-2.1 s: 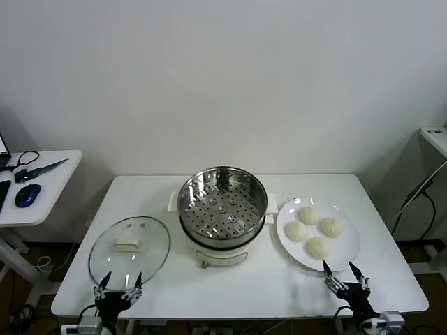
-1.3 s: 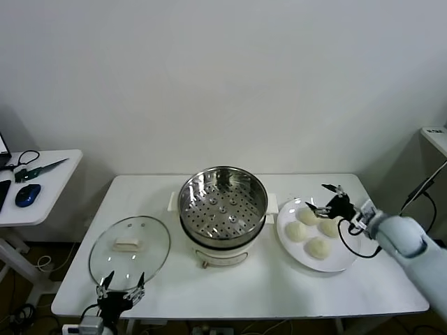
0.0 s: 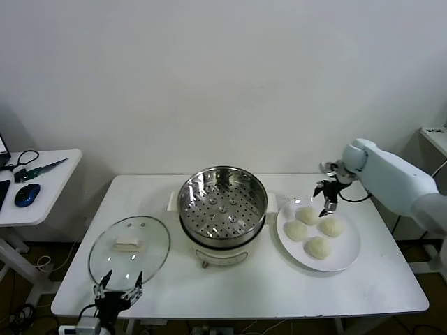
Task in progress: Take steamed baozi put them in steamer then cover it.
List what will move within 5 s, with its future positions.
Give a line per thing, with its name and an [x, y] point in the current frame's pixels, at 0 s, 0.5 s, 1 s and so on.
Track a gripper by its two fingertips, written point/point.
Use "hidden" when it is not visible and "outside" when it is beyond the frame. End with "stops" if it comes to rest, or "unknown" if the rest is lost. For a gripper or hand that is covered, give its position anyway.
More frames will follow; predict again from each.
white steamed baozi: [309, 216] [308, 216] [303, 203] [292, 175] [255, 170] [231, 186] [223, 189] stops
robot's left gripper: [111, 271]/[141, 272] [111, 272]/[141, 273] [112, 271]/[142, 272] [111, 269]/[141, 270] [110, 266]/[141, 267] [109, 265]/[140, 265] [109, 265]/[140, 266] [110, 265]/[141, 265] [114, 262]/[145, 262] [117, 260]/[147, 261] [114, 264]/[145, 264]
robot's right gripper: [314, 201]/[319, 222] [310, 208]/[315, 226] [309, 203]/[314, 219] [285, 161]/[296, 175] [237, 174]/[255, 182] [218, 184]/[236, 187] [215, 188]/[233, 193] [222, 171]/[247, 180] [300, 170]/[314, 194] [311, 210]/[315, 234] [300, 220]/[303, 243]

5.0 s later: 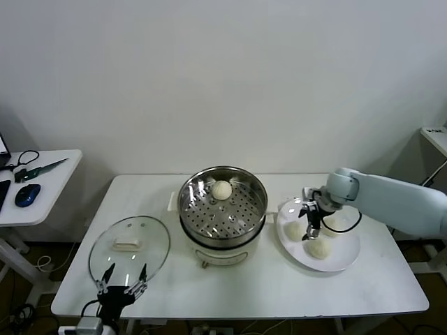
white steamed baozi: [296, 231] [295, 230] [298, 207] [257, 174] [209, 191] [200, 206] stops
robot's left gripper: [114, 264]/[145, 264] [113, 264]/[144, 264] [114, 263]/[145, 263] [114, 260]/[146, 261] [107, 257]/[140, 257] stops
robot's right gripper: [300, 220]/[303, 243] [297, 224]/[298, 241] [297, 187]/[300, 205] [237, 159]/[240, 178] [205, 189]/[208, 209] [200, 198]/[202, 217] [204, 187]/[208, 211] [291, 183]/[298, 208] [323, 220]/[329, 246] [325, 234]/[328, 259] [319, 239]/[322, 261]

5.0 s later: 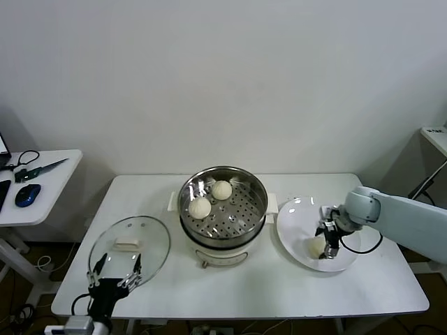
white steamed baozi: [318, 247] [311, 213] [295, 188] [247, 203] [226, 216] [221, 226] stops
robot's left gripper: [107, 254]/[140, 254] [108, 254]/[141, 255] [110, 255]/[144, 256] [104, 256]/[138, 256] [100, 258]/[134, 258] [99, 258]/[134, 258] [100, 257]/[134, 256] [102, 257]/[136, 257] [102, 260]/[136, 260] stops
robot's right gripper: [319, 239]/[322, 261] [318, 226]/[323, 246] [275, 163]/[290, 181] [224, 198]/[247, 207] [212, 226]/[235, 229] [209, 227]/[236, 231] [234, 183]/[262, 193] [319, 174]/[335, 197] [336, 204]/[346, 228] [333, 216]/[340, 238] [333, 218]/[338, 238]

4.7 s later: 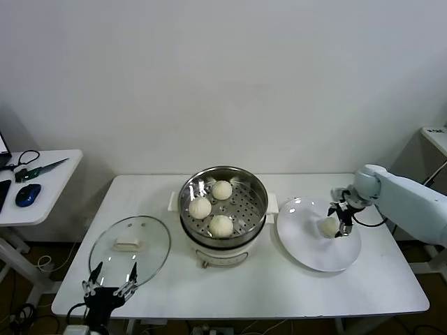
white steamed baozi: [332, 227] [333, 224] [310, 179] [274, 190] [246, 199] [244, 205] stops
robot's left gripper: [102, 262]/[136, 262] [101, 261]/[135, 261] [104, 258]/[137, 259] [103, 256]/[137, 257] [100, 257]/[134, 257] [99, 256]/[133, 256] [98, 252]/[133, 252] [99, 245]/[133, 246] [108, 241]/[141, 243] [93, 235]/[124, 244] [110, 238]/[123, 251]
robot's right gripper: [331, 218]/[338, 239] [333, 215]/[338, 234] [303, 168]/[309, 189] [252, 177]/[258, 199] [246, 194]/[252, 215] [242, 193]/[249, 216] [243, 154]/[242, 179] [296, 132]/[277, 149] [344, 175]/[318, 182] [361, 236]/[334, 237] [364, 252]/[335, 251]

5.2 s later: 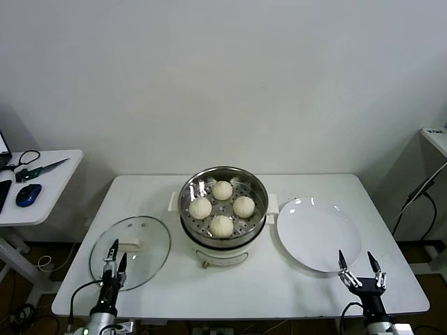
glass lid with cream handle: [129, 253] [129, 253] [129, 253] [128, 252] [125, 238] [131, 214] [151, 192] [206, 196] [229, 200] [227, 202] [223, 202]
robot's left gripper: [117, 240]/[126, 253] [120, 231]/[126, 245] [119, 229]/[125, 243] [122, 232]/[124, 237] [122, 229]/[123, 231] [106, 191]/[107, 192] [135, 168]/[137, 169] [197, 169]/[198, 171] [223, 177]/[223, 179] [220, 178]/[220, 180] [219, 181]/[219, 182]

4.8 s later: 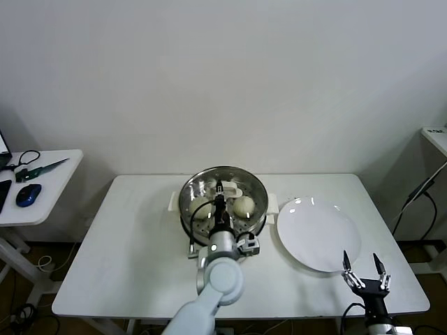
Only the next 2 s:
robot's left gripper: [219, 180]/[220, 182] [220, 182]/[220, 185] [218, 180]/[223, 196] [191, 175]/[209, 195] [129, 202]/[161, 210]
robot's right gripper: [371, 257]/[341, 254] [369, 257]/[339, 254] [362, 255]/[332, 254] [359, 252]/[330, 250] [355, 251]/[326, 251]

